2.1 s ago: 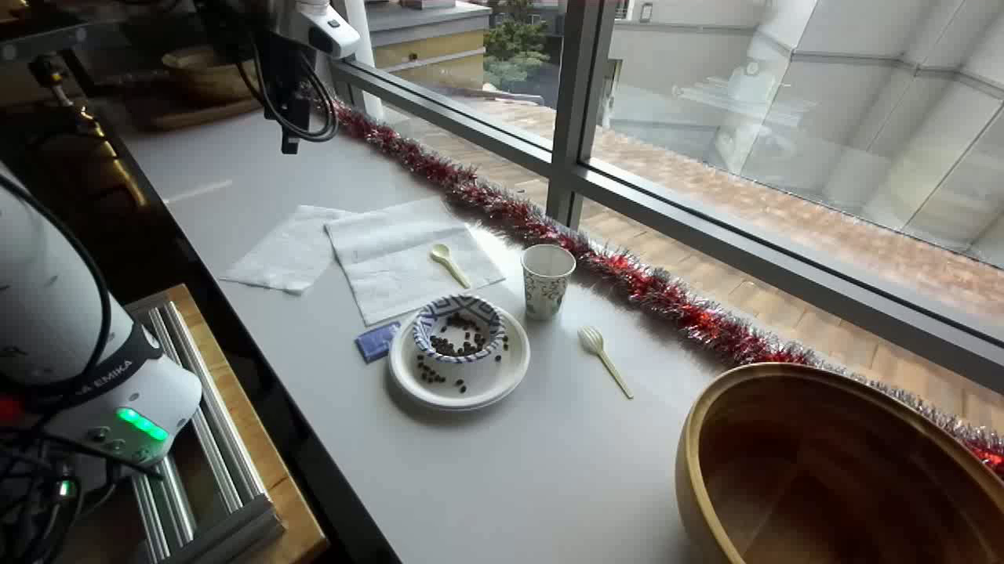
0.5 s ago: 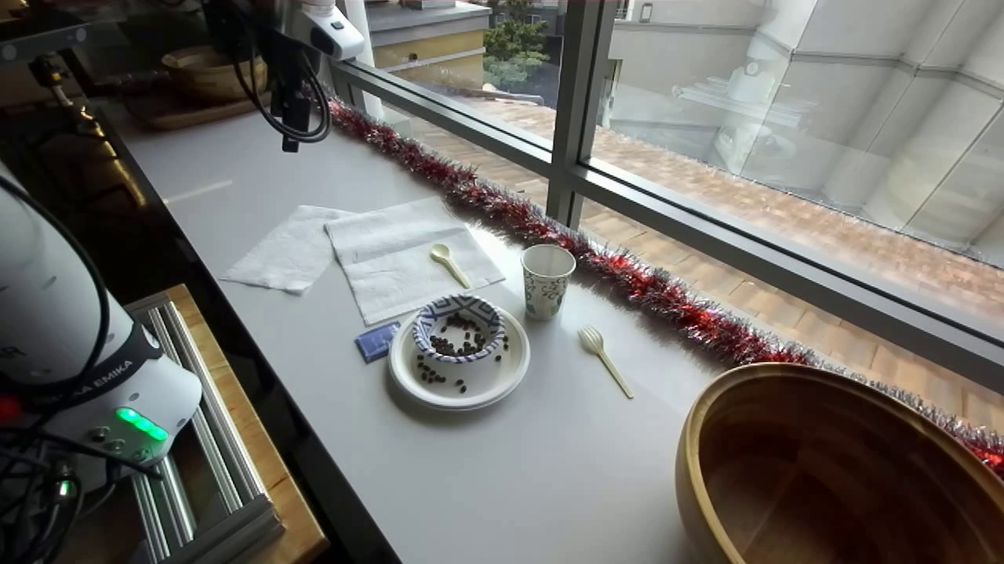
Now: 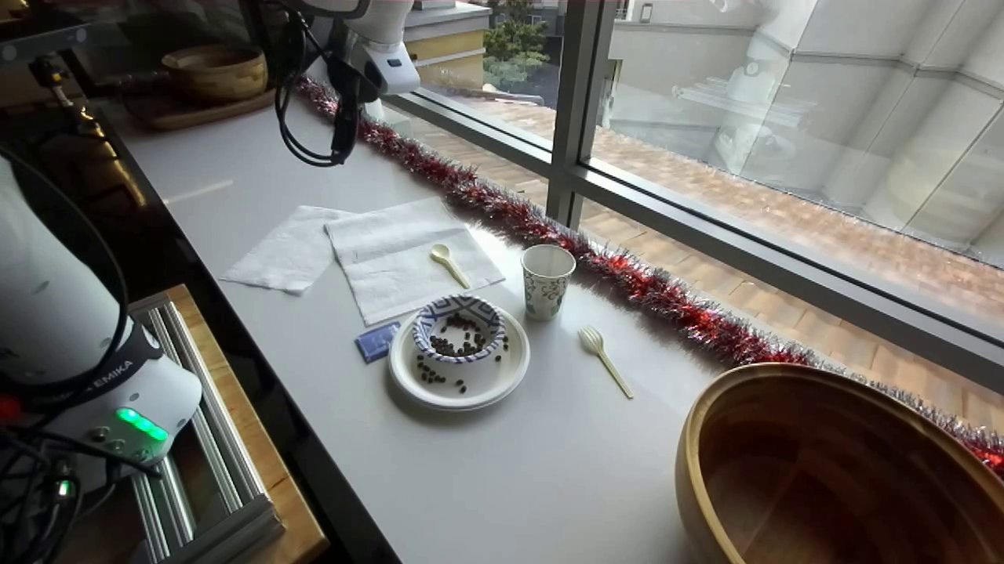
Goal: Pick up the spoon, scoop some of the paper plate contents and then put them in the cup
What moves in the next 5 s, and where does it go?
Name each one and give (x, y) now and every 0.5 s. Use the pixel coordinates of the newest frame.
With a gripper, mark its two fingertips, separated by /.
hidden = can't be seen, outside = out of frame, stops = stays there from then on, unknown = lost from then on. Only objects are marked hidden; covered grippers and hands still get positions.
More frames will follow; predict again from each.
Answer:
gripper: (338, 161)/(345, 130) (374, 194)/(397, 163) (413, 224)/(447, 198) (429, 247)/(466, 226) (430, 249)/(467, 228) (430, 261)/(465, 241) (439, 264)/(460, 252) (440, 267)/(462, 255) (444, 266)/(453, 261) (450, 243)/(456, 241) (416, 244)/(422, 242)

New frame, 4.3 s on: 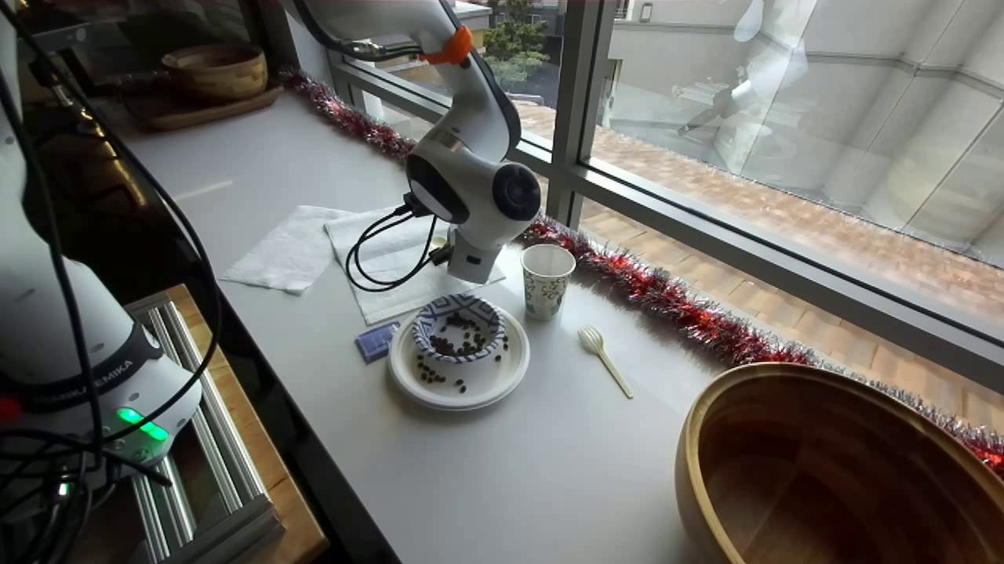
cream plastic spoon: (447, 258) (444, 261) (441, 263) (439, 266) (453, 291) (462, 316) (466, 329) stops
gripper: (446, 258)/(451, 256) (436, 237)/(442, 234) (410, 253)/(417, 250) (432, 268)/(439, 265) (442, 286)/(450, 284) (454, 315)/(462, 314) (460, 332)/(468, 331) stops

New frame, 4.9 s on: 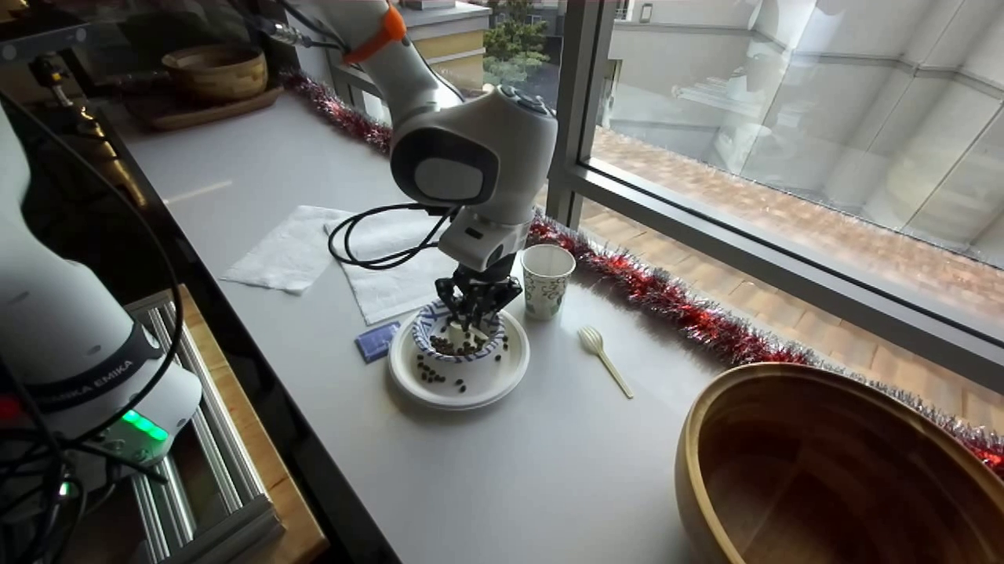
cream plastic spoon: (471, 331) (469, 330) (467, 329) (465, 328) (461, 324) (456, 321) (455, 318) (466, 304) (483, 279) (508, 259) (536, 254)
blue patterned paper bowl: (460, 329) (460, 326) (460, 323) (459, 320) (457, 315) stops
white paper plate: (460, 356) (460, 352) (461, 349) (461, 345) (459, 340) stops
gripper: (466, 328)/(473, 328) (468, 324)/(475, 323) (468, 326)/(475, 324) (466, 325)/(472, 323) (463, 321)/(469, 319) (459, 316)/(465, 314) (460, 314)/(465, 311) (467, 310)/(473, 307) (474, 273)/(481, 272) (492, 246)/(500, 247) (535, 249)/(544, 249)

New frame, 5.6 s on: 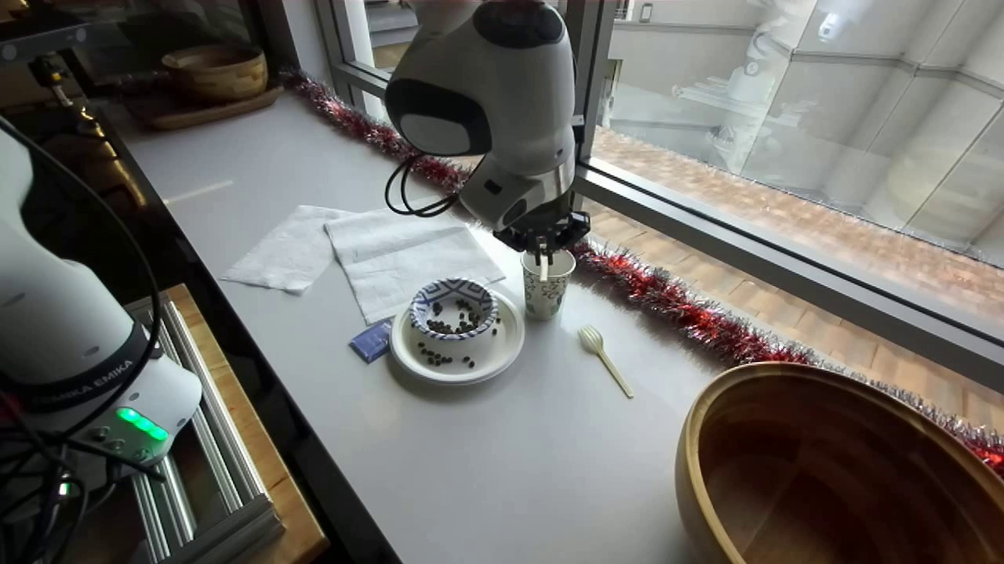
cream plastic spoon: (543, 263) (543, 257) (549, 254) (550, 249) (542, 231) (553, 201) (495, 154) (453, 173) (427, 204) (431, 228) (450, 237)
gripper: (540, 262)/(548, 262) (543, 269)/(551, 268) (551, 265)/(558, 261) (560, 264)/(566, 259) (549, 240)/(555, 234) (562, 215)/(568, 208) (504, 165)/(510, 159) (446, 164)/(452, 160) (417, 205)/(423, 203) (421, 223)/(427, 222) (451, 233)/(457, 232)

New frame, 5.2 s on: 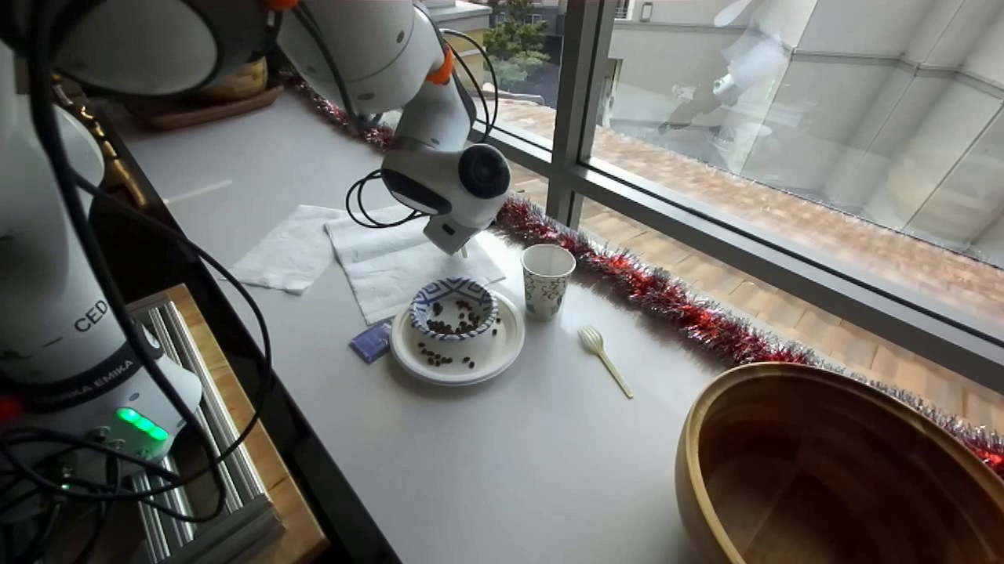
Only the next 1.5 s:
gripper: (456, 233)/(461, 232) (454, 240)/(463, 238) (432, 220)/(460, 207) (411, 206)/(446, 181)

